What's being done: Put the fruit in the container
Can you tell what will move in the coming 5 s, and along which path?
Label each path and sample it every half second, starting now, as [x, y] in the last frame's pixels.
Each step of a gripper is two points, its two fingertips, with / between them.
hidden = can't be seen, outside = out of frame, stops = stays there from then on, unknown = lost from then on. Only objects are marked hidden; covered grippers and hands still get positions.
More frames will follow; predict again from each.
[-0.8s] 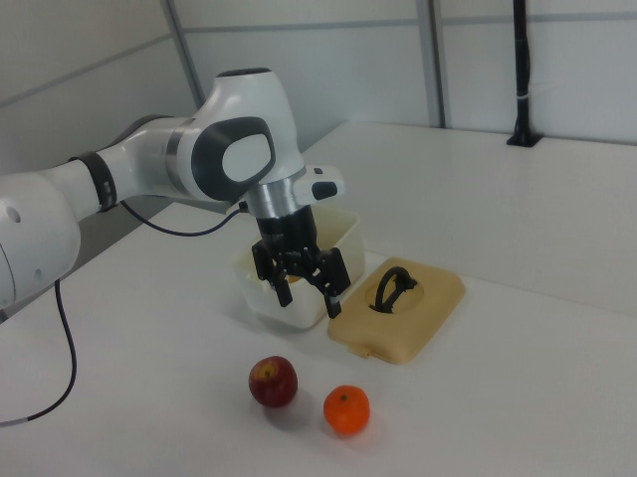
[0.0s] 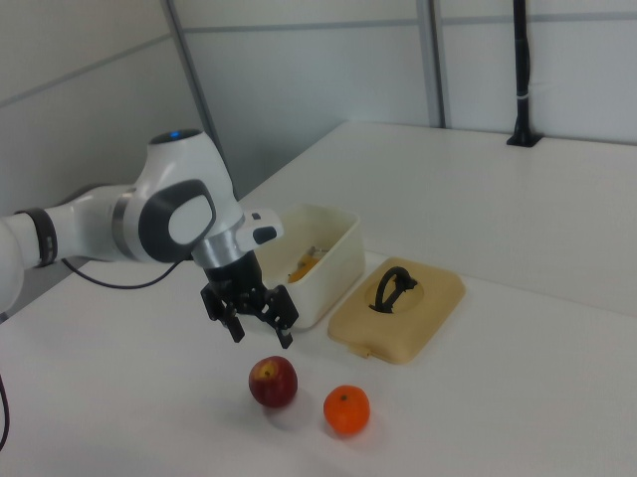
red apple: [273, 382] [268, 382] [266, 372] [270, 327] [274, 283] [277, 247] hidden hidden hidden hidden hidden
gripper: [288, 344]/[243, 339] [282, 363]/[238, 359] [288, 380]/[245, 377] [288, 378]/[250, 377] [290, 299]/[253, 296] [295, 246]/[260, 241] [296, 243]/[258, 236] [304, 291]/[266, 285] [332, 344]/[292, 338] [357, 397]/[315, 392] [369, 416]/[328, 415]

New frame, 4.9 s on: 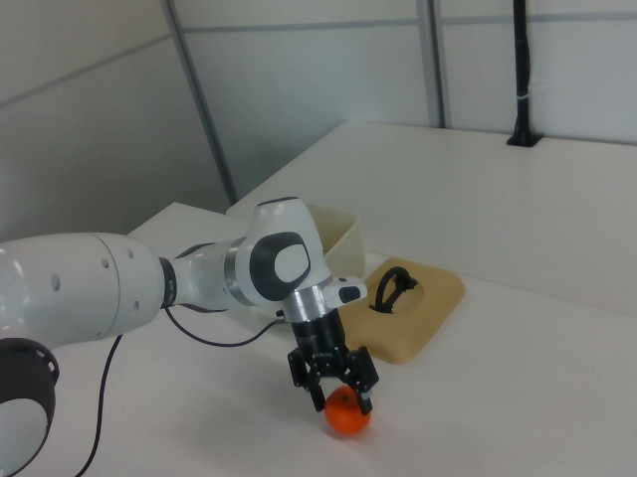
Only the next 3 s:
orange: [347, 409] [333, 354] [319, 299] [307, 256] [304, 261] [301, 267] [297, 270]
gripper: [368, 412]/[326, 410] [369, 418]/[333, 417] [355, 333]/[321, 328] [310, 259]/[280, 253] [303, 248]/[266, 240] [282, 288]/[239, 286] [303, 308]/[257, 303]

